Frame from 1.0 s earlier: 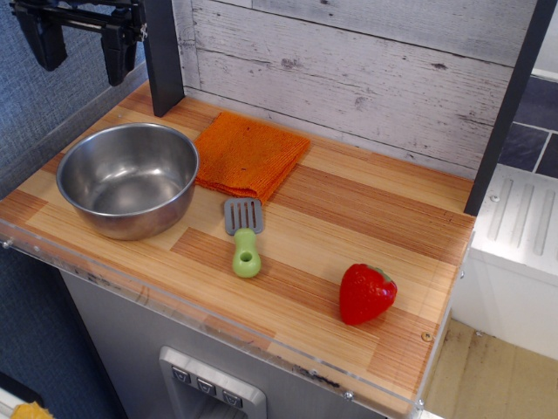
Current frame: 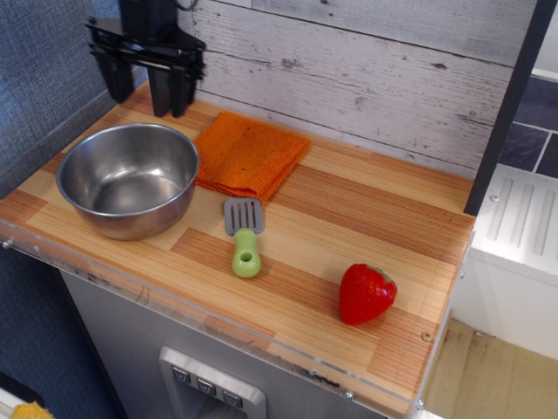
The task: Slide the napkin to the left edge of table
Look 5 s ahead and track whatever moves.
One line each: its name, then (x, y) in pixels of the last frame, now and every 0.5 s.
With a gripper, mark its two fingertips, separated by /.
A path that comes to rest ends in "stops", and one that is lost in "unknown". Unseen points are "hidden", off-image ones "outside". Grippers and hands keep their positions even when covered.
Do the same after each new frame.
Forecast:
orange napkin: (242, 157) (242, 157) (242, 157) (247, 158) (255, 160) (317, 180) (385, 208) (389, 218) (391, 229) stops
black gripper: (120, 102)/(178, 116) (165, 123)/(221, 137) (197, 147)/(248, 161) (204, 152)/(253, 166) (210, 154)/(260, 167) (273, 170)/(324, 188) (340, 193)/(393, 216) (345, 202)/(399, 227) (337, 196)/(394, 222) (326, 156)/(389, 178) (319, 127)/(386, 148)

